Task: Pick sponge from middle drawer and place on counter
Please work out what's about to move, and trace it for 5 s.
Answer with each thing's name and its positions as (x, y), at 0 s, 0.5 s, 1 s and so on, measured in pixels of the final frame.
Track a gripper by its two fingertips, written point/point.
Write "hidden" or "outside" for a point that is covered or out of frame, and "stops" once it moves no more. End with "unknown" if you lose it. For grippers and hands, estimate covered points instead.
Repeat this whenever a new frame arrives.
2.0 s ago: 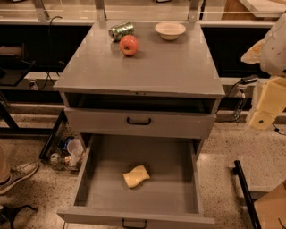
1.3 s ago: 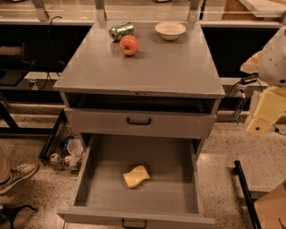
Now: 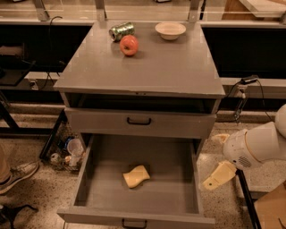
robot gripper with yellow fingers: (203, 187)/(212, 138) (197, 190)/(208, 142) (185, 191)/(198, 146) (172, 189)/(187, 147) (164, 187)/(181, 147) (162, 189)/(177, 149) (156, 191)/(168, 150) (149, 193)/(157, 154) (142, 195)/(148, 157) (139, 195)/(146, 158) (136, 194)/(143, 157)

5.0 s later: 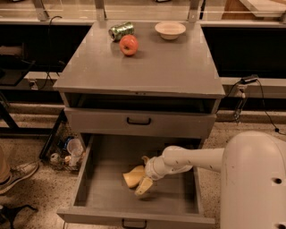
yellow sponge: (136, 176) (136, 177) (136, 178) (143, 177) (157, 173) (160, 173) (161, 171) (172, 156) (187, 139) (197, 127) (200, 122)
robot gripper with yellow fingers: (136, 194)/(143, 157) (135, 190)/(140, 163) (136, 188)/(139, 169) (144, 185)/(146, 167) (158, 182)/(160, 162) (160, 182)/(162, 162) (161, 180)/(164, 160) (172, 166)/(176, 145) (186, 150)/(191, 127) (195, 139)/(202, 115) (198, 133)/(205, 110)

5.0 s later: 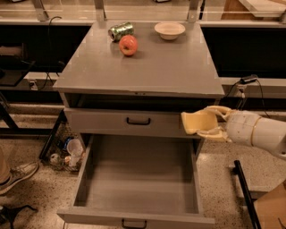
yellow sponge: (200, 122) (206, 96) (201, 77) (192, 60) (183, 51) (175, 48) (170, 47) (167, 45) (167, 59) (168, 61) (168, 61)
robot gripper with yellow fingers: (198, 133)/(205, 110) (204, 109)/(212, 83) (199, 89)/(208, 64) (189, 72)/(199, 47) (180, 62)/(190, 39) (173, 58)/(181, 36) (168, 56)/(176, 35) (165, 55)/(174, 33) (164, 63)/(177, 28) (171, 68)/(192, 21) (190, 62)/(221, 15)

